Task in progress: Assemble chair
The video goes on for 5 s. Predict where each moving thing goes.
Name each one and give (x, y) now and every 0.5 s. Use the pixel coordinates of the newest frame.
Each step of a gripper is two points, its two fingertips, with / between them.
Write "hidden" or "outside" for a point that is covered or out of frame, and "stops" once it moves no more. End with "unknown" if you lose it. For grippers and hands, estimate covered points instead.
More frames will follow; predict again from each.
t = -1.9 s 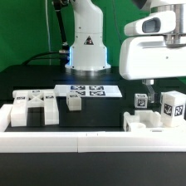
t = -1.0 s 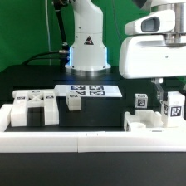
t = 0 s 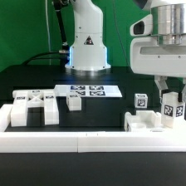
gripper: (168, 99)/(181, 101) (160, 97)/outside (155, 99)/outside (157, 102)/outside (165, 102)/(178, 100) (165, 101)/(180, 101) (165, 100)/(181, 102) (167, 100)/(180, 102) (158, 100)/outside (157, 102)/outside (157, 104)/(184, 100)

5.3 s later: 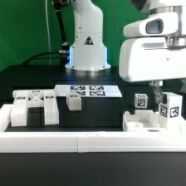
white chair leg: (170, 111) (171, 112) (170, 112) (168, 112) (167, 112) (167, 112) (167, 112) (166, 112) (164, 112) (157, 113) (148, 113)
white chair seat: (152, 124) (153, 124) (153, 124) (151, 124) (149, 124) (149, 124) (149, 124) (148, 124) (146, 124) (141, 124) (135, 124)
gripper: (161, 103)/(182, 101) (164, 102)/(180, 102) (163, 101)/(179, 102) (162, 101)/(174, 103) (156, 100)/(182, 104) (152, 101)/outside (151, 103)/(184, 102) (156, 103)/(179, 102) (159, 102)/(175, 102) (148, 101)/(163, 103) (138, 97)/(162, 100)

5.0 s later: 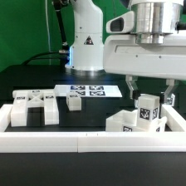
gripper: (138, 97)/(162, 100) (118, 79)/(150, 82) (115, 80)/(148, 82) (99, 76)/(131, 78) (82, 80)/(112, 80) (79, 81)/(107, 80) (59, 86)/(86, 85) (64, 87)/(91, 84) (60, 92)/(86, 89) (61, 94)/(87, 91) (58, 98)/(84, 95)

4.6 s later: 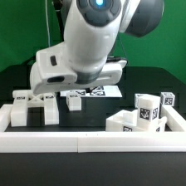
white chair leg: (74, 101) (74, 101) (74, 101) (74, 101) (74, 101) (74, 101) (75, 100) (76, 99) (78, 96) (80, 89) (80, 82)
gripper: (59, 95)/(85, 91) (60, 98)/(85, 95) (60, 97)/(85, 94) (63, 97)/(88, 93) (65, 99)/(90, 95) (64, 105)/(89, 101) (69, 104)/(84, 102) (71, 104)/(82, 102) (75, 95)/(86, 94) (74, 89)/(86, 87) (76, 77)/(89, 76)

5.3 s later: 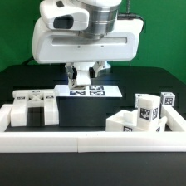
white chair leg: (80, 79) (85, 85) (81, 88) (95, 87) (104, 86) (112, 86) (115, 86) (116, 86) (116, 86) (117, 88) (119, 94)
gripper: (75, 77)/(88, 77) (79, 77)/(93, 77) (75, 74)/(90, 76) (95, 71)/(110, 72) (98, 73)/(112, 73) (107, 71)/(122, 71) (109, 70)/(124, 70) (110, 69)/(126, 69) (106, 70)/(122, 70) (108, 72)/(123, 71) (112, 80)/(127, 80)

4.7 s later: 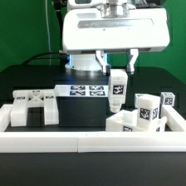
white chair leg: (148, 113) (148, 113) (148, 113) (148, 112) (142, 113) stops
white chair seat: (135, 124) (135, 124) (135, 124) (135, 124) (129, 124) stops
white chair leg: (118, 90) (120, 97) (119, 102) (119, 103) (113, 103) stops
gripper: (110, 75)/(125, 75) (112, 83)/(127, 82) (112, 87)/(127, 87) (112, 89)/(126, 88) (105, 88)/(120, 88) (99, 89)/(127, 89) (91, 90)/(124, 90) (90, 81)/(123, 82) (97, 88)/(129, 85) (94, 93)/(127, 88) (92, 96)/(125, 92)

